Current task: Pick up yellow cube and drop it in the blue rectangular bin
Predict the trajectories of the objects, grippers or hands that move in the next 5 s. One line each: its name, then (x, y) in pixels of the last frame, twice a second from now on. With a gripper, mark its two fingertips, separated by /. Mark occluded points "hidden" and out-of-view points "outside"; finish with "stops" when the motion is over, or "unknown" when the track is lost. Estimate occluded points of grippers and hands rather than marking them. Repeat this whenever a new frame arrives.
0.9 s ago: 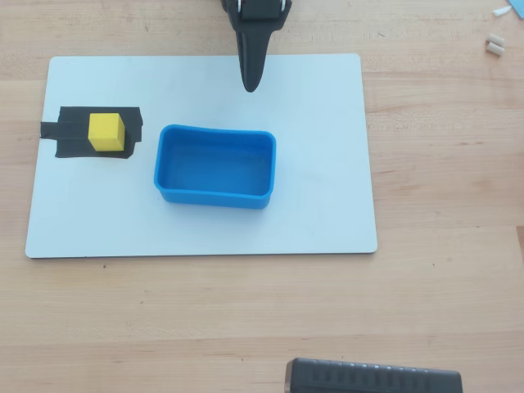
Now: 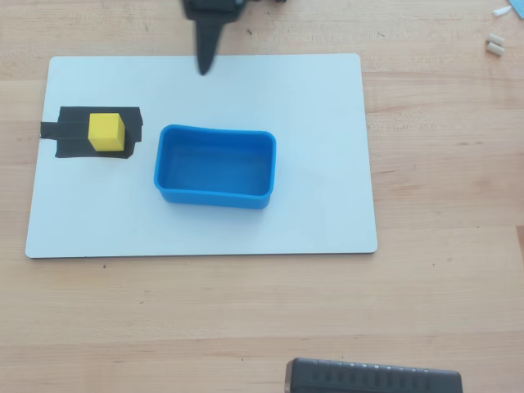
yellow cube: (106, 132) (106, 132) (106, 132) (106, 131) (108, 125) (119, 120) (166, 128) (199, 143) (213, 155) (221, 161) (224, 164)
gripper: (200, 73)/(200, 73) (141, 82)/(141, 82) (116, 106)/(116, 106) (107, 105)/(104, 139) (110, 105)/(107, 139) (116, 103)/(111, 129) (167, 99)/(162, 126) (204, 137)/(201, 163) (216, 129)/(214, 160) (253, 84)/(254, 89) (245, 77)/(245, 77)

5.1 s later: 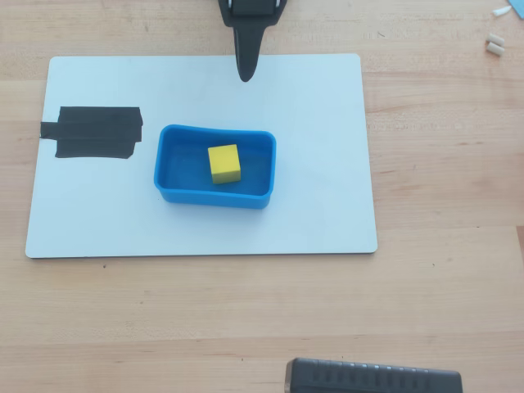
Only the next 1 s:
gripper: (246, 79)/(246, 79) (251, 88)/(251, 88) (249, 91)/(249, 91)

